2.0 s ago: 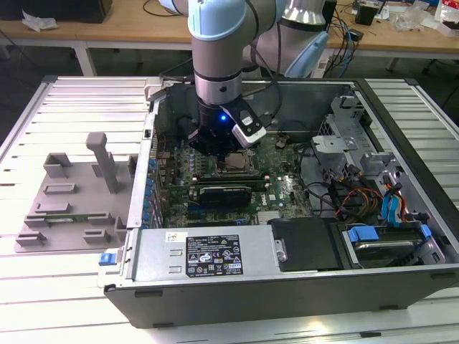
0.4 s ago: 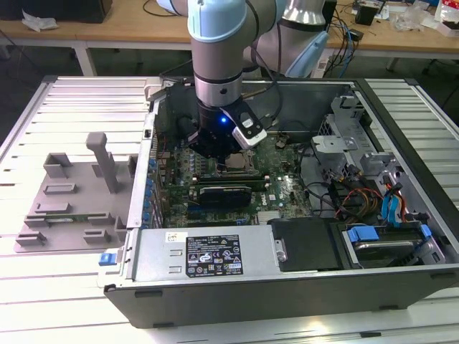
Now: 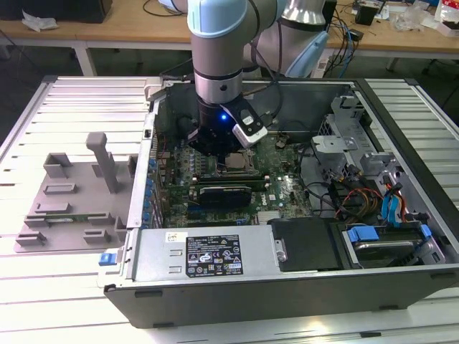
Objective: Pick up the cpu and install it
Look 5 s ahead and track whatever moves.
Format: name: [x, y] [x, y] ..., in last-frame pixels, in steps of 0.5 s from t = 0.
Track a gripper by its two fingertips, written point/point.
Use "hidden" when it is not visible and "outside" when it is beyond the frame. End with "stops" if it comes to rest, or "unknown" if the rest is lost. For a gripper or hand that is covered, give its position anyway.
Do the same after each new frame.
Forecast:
gripper: [222, 165]/[222, 165] [222, 160]/[222, 160] [223, 155]/[222, 155] [229, 154]/[229, 154] [238, 154]/[237, 154] [238, 153]/[238, 153] stops

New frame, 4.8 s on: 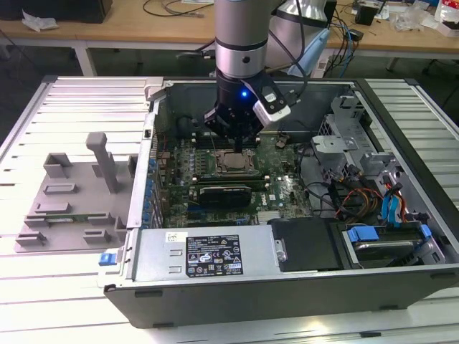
gripper: [238, 150]/[238, 150] [238, 150]/[238, 150] [234, 149]/[234, 149] [234, 146]/[234, 146] [234, 143]/[234, 143] [231, 143]/[231, 143] [218, 144]/[218, 144] [209, 144]/[208, 144] [202, 135]/[202, 135] [202, 133]/[202, 133] [202, 130]/[201, 130]

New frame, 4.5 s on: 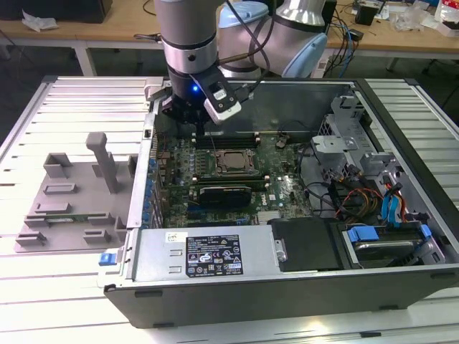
metal CPU socket lever: [213, 141] [217, 142] [221, 142] [225, 142] [229, 142] [230, 143] stops
gripper: [202, 133]/[202, 133] [202, 130]/[201, 130] [203, 132]/[203, 132] [210, 133]/[210, 133] [220, 133]/[219, 133] [222, 134]/[222, 134] [225, 137]/[225, 137] [228, 140]/[227, 140] [230, 142]/[230, 142] stops

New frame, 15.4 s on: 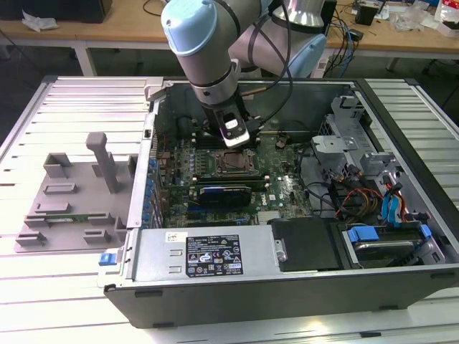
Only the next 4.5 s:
gripper: [241, 149]/[241, 149] [242, 149]/[241, 149] [242, 148]/[242, 148] [243, 146]/[243, 146] [244, 147]/[244, 147] [244, 152]/[244, 152] [243, 152]/[242, 152] [235, 154]/[234, 154] [230, 155]/[230, 155] [230, 154]/[230, 154]

